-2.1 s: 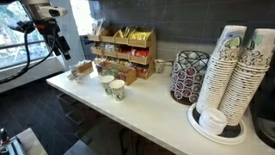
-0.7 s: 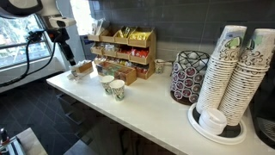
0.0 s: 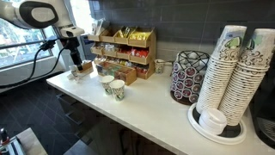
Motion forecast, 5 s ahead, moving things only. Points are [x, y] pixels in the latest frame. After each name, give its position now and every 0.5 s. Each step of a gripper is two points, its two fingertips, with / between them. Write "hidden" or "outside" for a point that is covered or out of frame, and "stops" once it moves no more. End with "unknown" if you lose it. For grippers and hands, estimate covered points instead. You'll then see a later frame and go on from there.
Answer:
gripper: [82, 70]/[81, 64] [82, 70]/[81, 64] [82, 70]/[81, 64] [86, 75]/[86, 68] [96, 80]/[99, 72] [97, 80]/[100, 72] [100, 82]/[105, 74] [100, 87]/[106, 80] [95, 88]/[102, 80] [90, 87]/[97, 80] [89, 90]/[95, 84]

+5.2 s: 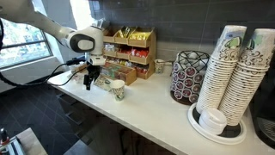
gripper: [89, 90]/[96, 84] [85, 92]/[91, 86] [83, 91]/[88, 86] [85, 86]/[88, 80] [87, 76]/[89, 69] [88, 76]/[90, 68] [93, 77]/[94, 70] [100, 78]/[100, 71] [100, 78]/[100, 71] [101, 78]/[101, 71] [103, 81]/[103, 74]

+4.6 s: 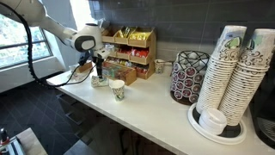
patterned paper cup: [100, 81] [100, 82] [100, 82] [100, 82] [101, 83] [103, 82] [103, 80] [103, 79] [103, 78] stops
gripper: [101, 78]/[101, 71] [104, 82]/[103, 75] [104, 85]/[104, 78] [104, 88]/[104, 82] [105, 87]/[105, 83] [108, 85]/[105, 82] [106, 83]/[102, 80] [104, 80]/[99, 77] [105, 78]/[100, 75] [105, 77]/[100, 75] [106, 74]/[100, 72]

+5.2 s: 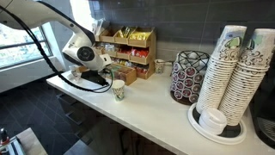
patterned paper cup: [105, 76] [107, 79] [109, 81] [108, 81] [108, 81] [107, 81] [108, 81] [108, 81] hidden hidden hidden
gripper: [106, 73]/[101, 71] [109, 75]/[103, 74] [111, 76]/[104, 74] [112, 78]/[102, 75] [112, 81]/[101, 78] [112, 83]/[101, 81] [112, 84]/[103, 82] [112, 82]/[107, 81] [113, 81]/[106, 80] [113, 81]/[107, 80] [115, 83]/[105, 82]

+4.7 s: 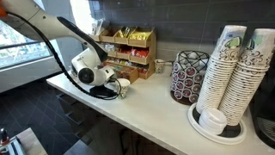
gripper: [113, 81]/[107, 80] [114, 84]/[103, 83] [111, 84]/[100, 84] [107, 82]/[95, 82] [104, 75]/[92, 76] [105, 74]/[93, 76] [110, 72]/[99, 74] [119, 67]/[107, 69] [127, 69]/[116, 70] [130, 77]/[119, 77] [132, 81]/[122, 81]

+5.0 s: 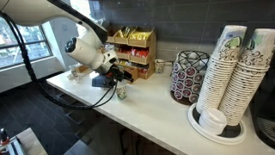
patterned paper cup: [120, 90] [120, 87] [119, 86] [118, 88] [121, 90] [129, 92] [138, 90] [143, 89] [139, 90] [136, 91] [139, 90]
gripper: [132, 81]/[122, 81] [129, 83]/[119, 83] [127, 83]/[117, 85] [126, 95]/[115, 96] [127, 102]/[115, 103] [127, 102]/[115, 103] [125, 105]/[112, 108] [124, 107]/[111, 110] [124, 107]/[111, 110] [122, 105]/[110, 109] [117, 106]/[105, 108]

